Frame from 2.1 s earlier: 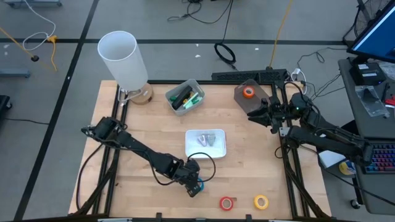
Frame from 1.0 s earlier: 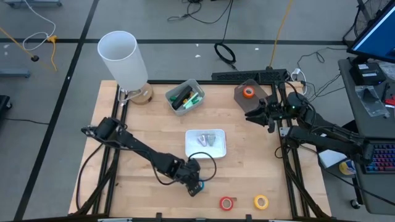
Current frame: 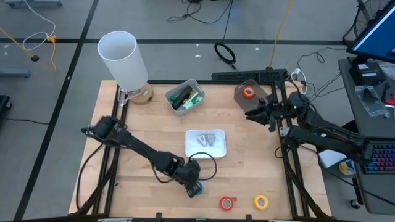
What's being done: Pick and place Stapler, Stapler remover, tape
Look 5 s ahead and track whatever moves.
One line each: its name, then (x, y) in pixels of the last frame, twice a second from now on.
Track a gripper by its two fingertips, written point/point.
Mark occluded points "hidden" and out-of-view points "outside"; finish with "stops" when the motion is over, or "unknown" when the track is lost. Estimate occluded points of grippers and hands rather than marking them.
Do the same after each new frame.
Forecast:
blue tape roll: (196, 187) (211, 158) (220, 128) (220, 115) (221, 113) (221, 114) (220, 118) (239, 102) (249, 99) (255, 101) (256, 102)
robot's left gripper: (194, 183)/(195, 184) (211, 152)/(211, 153) (221, 121)/(221, 121) (219, 112)/(220, 111) (220, 112)/(220, 112) (220, 114)/(221, 115) (216, 116)/(218, 118) (213, 116)/(215, 118) (205, 126)/(210, 129) stops
robot's right gripper: (246, 117)/(245, 114) (253, 128)/(249, 123) (233, 126)/(232, 121) (231, 116)/(233, 107) (222, 110)/(225, 100) (220, 109)/(221, 105) (218, 112)/(218, 111) (240, 97)/(240, 96) (252, 95)/(253, 94) (258, 98)/(259, 97) (258, 100)/(261, 97)

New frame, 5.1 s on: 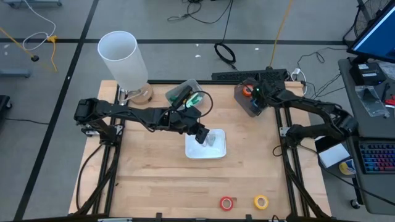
robot's left gripper: (205, 126)/(209, 130) (205, 129)/(209, 134) (205, 144)/(207, 152) (208, 170)/(209, 179) (215, 180)/(215, 189) (220, 184)/(219, 193) (229, 187)/(230, 195) (226, 190)/(227, 198) (224, 191)/(226, 199) (209, 178)/(211, 187) (179, 156)/(182, 166)
robot's right gripper: (258, 100)/(261, 97) (260, 93)/(264, 90) (252, 100)/(253, 98) (256, 113)/(256, 110) (257, 112)/(256, 109) (257, 112)/(256, 109) (256, 113)/(255, 110) (256, 114)/(255, 111) (258, 121)/(256, 118) (266, 134)/(262, 131) (249, 151)/(245, 148)

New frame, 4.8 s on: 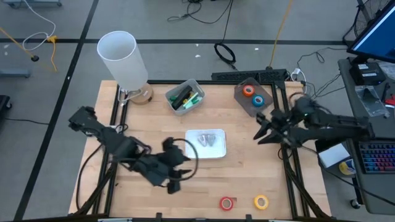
red tape roll: (226, 204) (226, 204) (226, 204) (226, 204) (226, 204) (226, 204) (226, 204) (226, 204) (226, 204) (228, 188) (231, 162)
robot's left gripper: (191, 161)/(193, 171) (170, 156)/(173, 166) (162, 155)/(163, 164) (155, 156)/(154, 164) (152, 152)/(150, 160) stops
robot's right gripper: (258, 142)/(254, 139) (241, 167)/(238, 164) (237, 193)/(236, 191) (230, 200)/(230, 200) (232, 197)/(232, 197) (228, 200)/(231, 194) (227, 202)/(231, 195) (231, 206)/(235, 200) (229, 200)/(233, 196) (230, 196)/(231, 195) (228, 186)/(228, 185)

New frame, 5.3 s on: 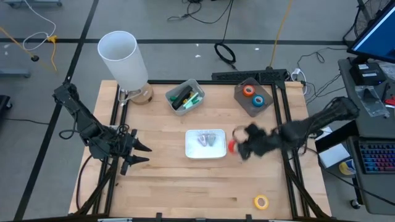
red tape roll: (233, 146) (240, 116) (246, 93) (250, 101) (251, 106) stops
robot's left gripper: (152, 151)/(150, 160) (152, 151)/(150, 159) (152, 151)/(151, 159) (154, 146)/(153, 154) (155, 144)/(155, 152) (155, 144)/(155, 152) (155, 144)/(155, 152) (155, 144)/(155, 152) (155, 148)/(154, 156) stops
robot's right gripper: (238, 148)/(239, 147) (251, 102)/(252, 101) (259, 97)/(261, 96) (259, 99)/(260, 98) (258, 102)/(259, 100) (253, 104)/(254, 102) (253, 101)/(257, 97) (249, 124)/(251, 121) (272, 165)/(274, 163) (271, 194)/(274, 191) (267, 196)/(270, 193)

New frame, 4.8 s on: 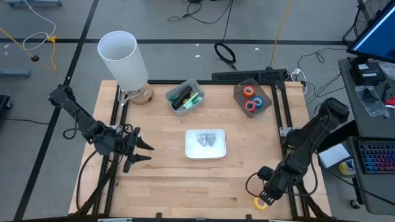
yellow tape roll: (261, 202) (261, 202) (261, 202) (261, 202) (261, 201) (258, 198) (257, 190) (259, 184) stops
robot's right gripper: (272, 198)/(275, 195) (266, 196)/(269, 193) (262, 200)/(268, 195) (265, 198)/(272, 195) (266, 191)/(269, 190) (266, 189)/(267, 189) (261, 179)/(261, 179) (259, 175)/(259, 175) (252, 167)/(252, 167) (255, 171)/(255, 171) (267, 180)/(265, 175)

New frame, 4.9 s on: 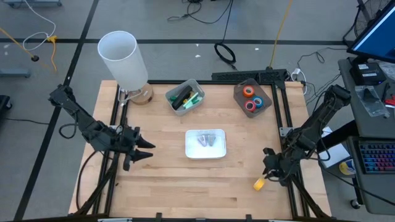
yellow tape roll: (259, 184) (259, 184) (259, 184) (258, 183) (254, 179) (244, 136) (240, 107) (241, 98) (243, 90) stops
robot's right gripper: (265, 178)/(264, 175) (270, 182)/(263, 173) (266, 185)/(257, 175) (264, 188)/(256, 180) (256, 181)/(254, 178) (244, 153)/(244, 149) (240, 101)/(242, 99) (243, 94)/(246, 93) (240, 93)/(243, 92) (241, 95)/(243, 94) (241, 94)/(248, 91)

